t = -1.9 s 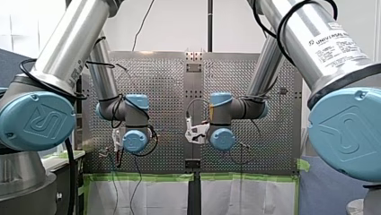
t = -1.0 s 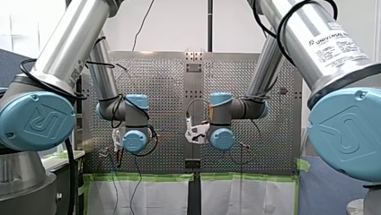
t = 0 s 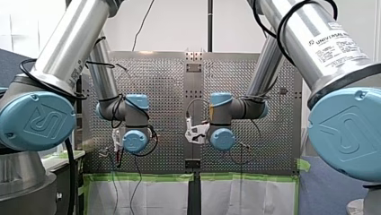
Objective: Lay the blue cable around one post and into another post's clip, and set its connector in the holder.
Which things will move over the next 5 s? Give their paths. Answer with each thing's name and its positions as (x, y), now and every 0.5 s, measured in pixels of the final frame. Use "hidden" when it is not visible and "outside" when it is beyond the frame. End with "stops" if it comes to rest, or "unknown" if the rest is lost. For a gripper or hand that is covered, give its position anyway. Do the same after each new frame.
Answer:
blue cable: (139, 169) (139, 169) (139, 169) (139, 169) (139, 169) (139, 170) (138, 170) (138, 170) (138, 169) (137, 161) (136, 151)
robot's left gripper: (150, 131) (150, 131) (150, 131) (150, 131) (150, 131) (150, 131) (150, 131) (147, 135) (147, 135) (143, 128) (144, 118)
robot's right gripper: (207, 127) (207, 127) (207, 127) (207, 127) (207, 127) (206, 127) (206, 127) (210, 136) (210, 136) (209, 116) (206, 93)

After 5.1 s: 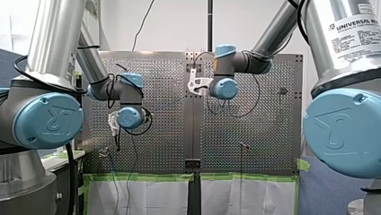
blue cable: (136, 148) (134, 140) (131, 132) (129, 124) (125, 118) (120, 113) (116, 108) (114, 104) (113, 104) (112, 106) (112, 108)
robot's left gripper: (145, 116) (148, 103) (142, 92) (131, 86) (116, 73) (109, 62) (108, 61) (105, 57) (104, 53) (102, 57) (101, 62)
robot's right gripper: (205, 88) (202, 70) (198, 48) (191, 47) (182, 45) (175, 44) (171, 36) (170, 30) (171, 31) (168, 35) (171, 37)

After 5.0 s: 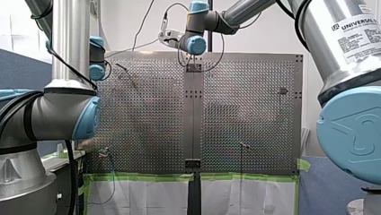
blue cable: (112, 108) (113, 110) (113, 112) (113, 114) (114, 115) (116, 117) (118, 117) (120, 115) (123, 113) (126, 113) (131, 114)
robot's left gripper: (101, 62) (106, 67) (108, 69) (110, 72) (111, 75) (110, 78) (114, 78) (112, 79) (116, 78) stops
robot's right gripper: (171, 37) (175, 44) (174, 52) (172, 57) (174, 63) (179, 75) (186, 85) (198, 76) (204, 81) (213, 91) (222, 107)

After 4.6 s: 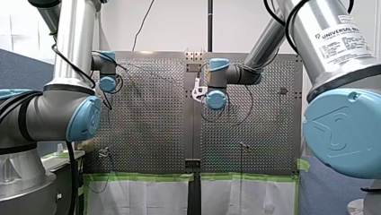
blue cable: (127, 113) (132, 114) (137, 114) (143, 115) (148, 117) (153, 117) (157, 117) (160, 116) stops
robot's right gripper: (216, 93) (223, 112) (233, 135) (251, 158) (264, 171) (269, 173) (279, 174) (288, 168) (297, 166) (291, 168) (284, 159)

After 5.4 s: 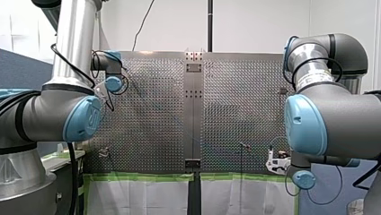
robot's left gripper: (120, 80) (118, 82) (114, 90) (115, 85) (114, 64) (111, 47) (115, 47) (115, 37) (116, 45) (112, 53) (110, 57)

